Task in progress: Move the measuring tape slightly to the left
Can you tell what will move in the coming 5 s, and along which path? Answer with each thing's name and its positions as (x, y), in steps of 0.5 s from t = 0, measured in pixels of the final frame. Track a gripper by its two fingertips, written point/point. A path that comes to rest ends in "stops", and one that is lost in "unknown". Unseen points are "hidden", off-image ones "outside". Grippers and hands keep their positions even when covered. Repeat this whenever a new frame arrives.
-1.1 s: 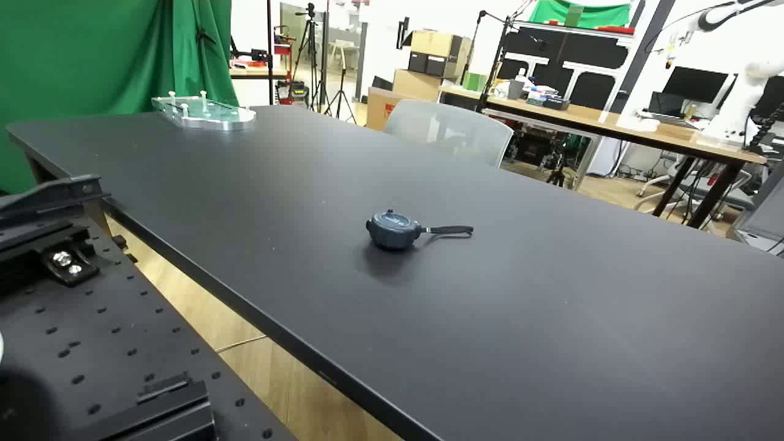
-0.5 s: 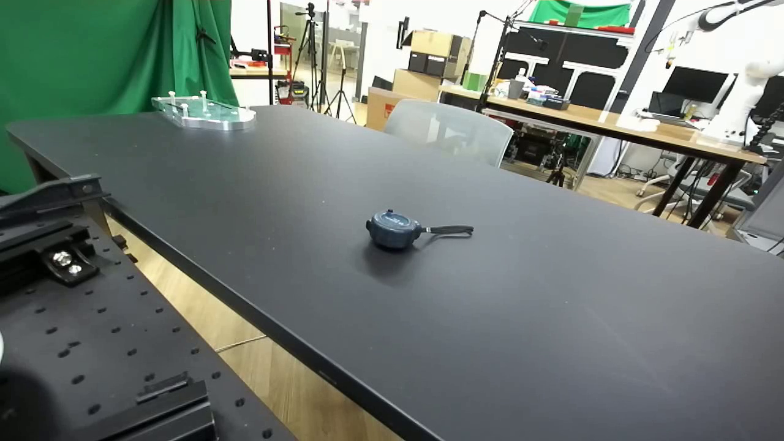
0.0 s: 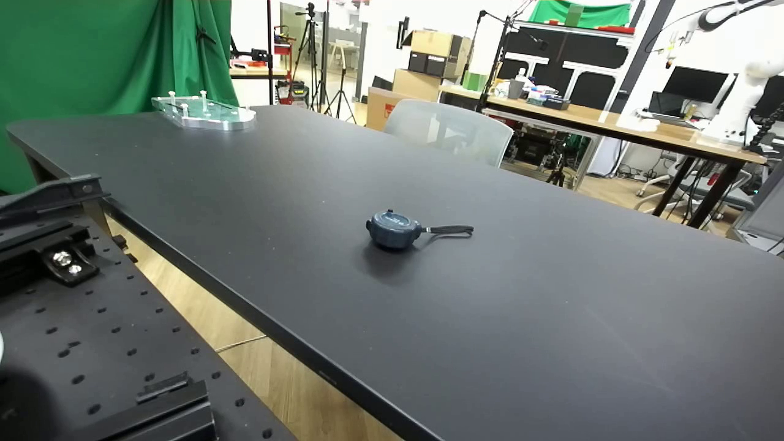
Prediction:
gripper: outside outside (397, 22)/(338, 11) (424, 42)/(362, 30) (439, 80)/(378, 67) (447, 148)/(388, 134) (430, 196)/(375, 178) (423, 224)/(368, 202) (423, 235)/(368, 212) stops

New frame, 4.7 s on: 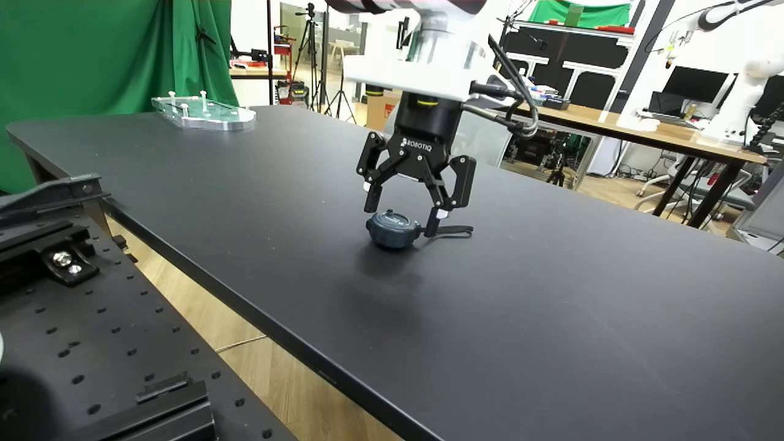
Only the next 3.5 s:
dark blue measuring tape with strap: (397, 230) (394, 224) (392, 213) (398, 173) (387, 164) (372, 175) stops
gripper: (427, 236)/(372, 214) (416, 239)/(371, 220) (410, 225)/(374, 208) (420, 175)/(384, 162) (406, 169)/(372, 159) (387, 183)/(355, 174) (386, 185)/(355, 176) (386, 184)/(350, 172)

